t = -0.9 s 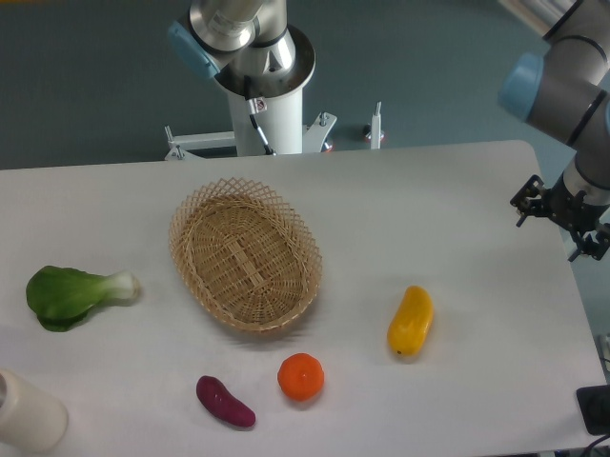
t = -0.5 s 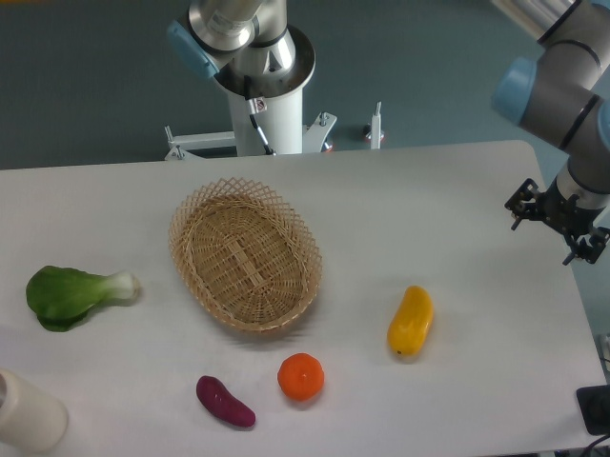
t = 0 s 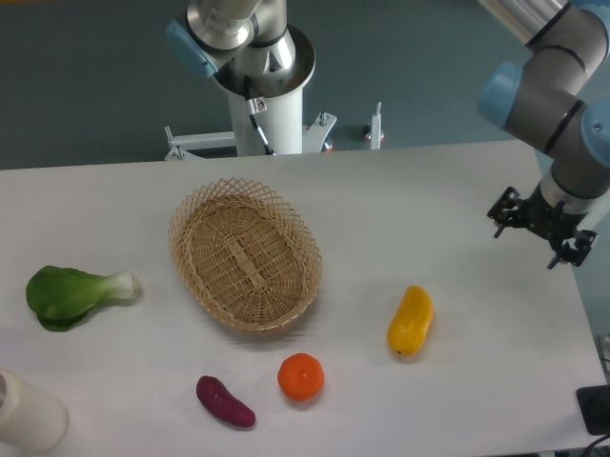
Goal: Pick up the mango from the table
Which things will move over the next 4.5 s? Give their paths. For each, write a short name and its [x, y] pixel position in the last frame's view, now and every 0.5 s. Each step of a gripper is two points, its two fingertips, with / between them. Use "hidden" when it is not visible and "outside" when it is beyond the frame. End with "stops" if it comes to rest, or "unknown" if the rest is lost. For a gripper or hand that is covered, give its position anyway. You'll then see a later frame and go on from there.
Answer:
yellow mango: [411, 322] [411, 322] [411, 322] [411, 322] [411, 322] [411, 322] [420, 326] [435, 316] [451, 306] [461, 301]
gripper: [550, 260]/[501, 233] [506, 281]/[457, 254] [475, 302]/[428, 274] [457, 326]/[408, 302] [444, 334]/[396, 311] [438, 336]/[392, 314] [436, 334]/[404, 320] [445, 327]/[416, 315] [466, 306]/[437, 295] [483, 303]/[452, 291]

